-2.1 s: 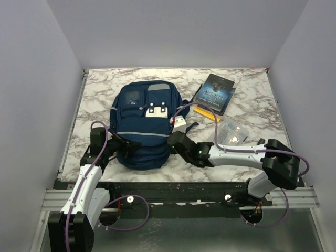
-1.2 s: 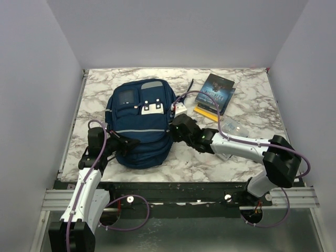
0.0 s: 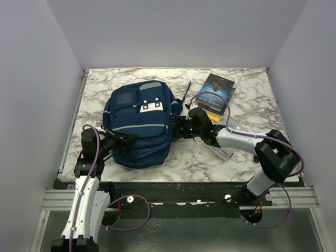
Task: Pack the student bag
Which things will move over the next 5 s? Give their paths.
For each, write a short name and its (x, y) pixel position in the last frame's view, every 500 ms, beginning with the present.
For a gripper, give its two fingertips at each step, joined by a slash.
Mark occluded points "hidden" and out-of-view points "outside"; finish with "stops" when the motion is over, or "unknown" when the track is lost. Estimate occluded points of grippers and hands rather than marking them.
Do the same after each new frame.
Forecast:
robot's left gripper: (138, 135)/(138, 135) (137, 129)/(137, 129) (137, 129)/(137, 129) (138, 129)/(138, 129) (138, 129)/(138, 129) (138, 130)/(138, 130) (138, 131)/(138, 131) (137, 133)/(137, 133) (136, 136)/(136, 136) (140, 141)/(141, 140) (140, 133)/(151, 130)
robot's right gripper: (171, 133)/(180, 132) (177, 135)/(185, 131) (177, 140)/(185, 133) (174, 138)/(179, 133) (172, 137)/(176, 132) (172, 134)/(174, 131) (172, 132)/(174, 130) (174, 134)/(174, 134) (161, 153)/(161, 153) (167, 135)/(167, 135) (173, 134)/(173, 134)

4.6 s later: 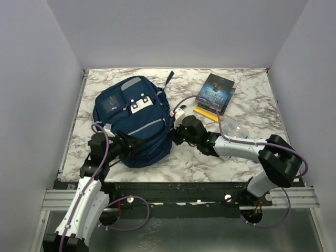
navy backpack: (135, 120) (136, 120) (135, 119) (135, 118) (134, 118) (136, 119) (138, 119) (138, 119) (141, 119) (153, 120) (156, 122)
robot's left gripper: (142, 145)/(144, 140) (143, 130)/(155, 130) (149, 131)/(161, 137) (149, 131)/(157, 135) (155, 131)/(155, 131) (161, 131)/(161, 131) (159, 125)/(163, 126) (156, 130)/(164, 134) (164, 124)/(164, 124) (174, 112)/(174, 112) (175, 111)/(175, 111)
robot's right gripper: (169, 134)/(169, 134) (173, 133)/(173, 133) (173, 133)/(173, 133) (173, 134)/(173, 134) (171, 137)/(171, 137) (163, 157)/(163, 157) (170, 150)/(170, 150) (172, 151)/(172, 151) (170, 153)/(170, 153) (154, 155)/(154, 155) (141, 151)/(141, 151)

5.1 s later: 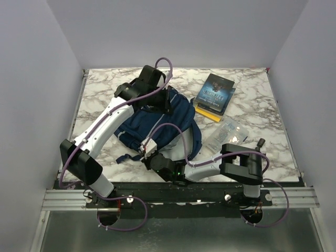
navy backpack: (157, 122) (142, 122) stops
dark book with illustrated cover: (215, 92) (215, 92) (215, 92) (215, 92) (215, 92) (215, 91) (215, 89) (214, 87) (212, 86) (219, 85) (221, 87)
robot's left gripper: (173, 113)/(173, 113) (158, 122)/(158, 122) (155, 126)/(155, 126) (157, 129)/(157, 129) stops
robot's right gripper: (139, 153)/(141, 152) (156, 156)/(165, 147) (194, 114)/(209, 114) (192, 94)/(208, 98) (194, 99)/(209, 96) (199, 99)/(210, 93) (204, 96)/(206, 94) (206, 87)/(209, 86) (210, 97)/(213, 97) (215, 100)/(221, 101) (220, 99)/(223, 100)

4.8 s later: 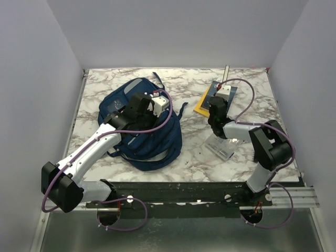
dark book with illustrated cover: (223, 85) (216, 94) (203, 122) (187, 136) (176, 137) (173, 137) (168, 137) (158, 128) hidden hidden hidden
robot's left gripper: (157, 128)/(157, 128) (154, 125)/(154, 125) (150, 118)/(150, 118) (152, 116)/(152, 116) (153, 118)/(161, 122) (146, 134)/(156, 141) (149, 124)/(149, 124) (149, 119)/(149, 119) (152, 124)/(152, 124) stops
robot's right gripper: (219, 100)/(223, 100) (214, 103)/(217, 104) (208, 132)/(211, 133) (193, 145)/(194, 147) (178, 139)/(178, 141) (178, 138)/(178, 140) (175, 139)/(175, 141) (159, 130)/(161, 132) (144, 123)/(145, 125) (145, 122)/(151, 130) (145, 125)/(151, 131)

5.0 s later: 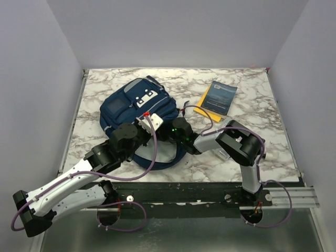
navy backpack: (143, 123) (153, 124) (155, 124) (154, 121) stops
blue paperback with white text: (219, 98) (219, 98) (219, 98) (219, 98) (219, 98) (221, 98) (225, 98) (225, 97) (225, 96) (225, 95) (225, 93)
robot's right gripper: (145, 125)/(151, 131) (165, 143)/(176, 145) (174, 147)/(186, 144) (199, 119)/(216, 121) (225, 107)/(236, 116) (222, 107)/(227, 112) (233, 108)/(233, 109) (230, 104)/(234, 113) (230, 104)/(232, 110) (231, 105)/(231, 105) (233, 97)/(233, 98)

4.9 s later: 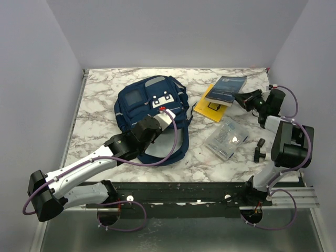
blue paperback with white text: (226, 90) (222, 103) (221, 99) (221, 99) (219, 99) (216, 100) (212, 101) (203, 131) (185, 156) (165, 151) (155, 140)
robot's right gripper: (234, 96)/(234, 96) (231, 110)/(231, 110) (232, 107)/(232, 107) (230, 106)/(233, 112) (226, 107)/(228, 112) (228, 104)/(228, 105) (223, 105)/(223, 106) (215, 141)/(215, 141) (200, 159)/(200, 159) (175, 152)/(175, 152) (166, 137)/(166, 137)

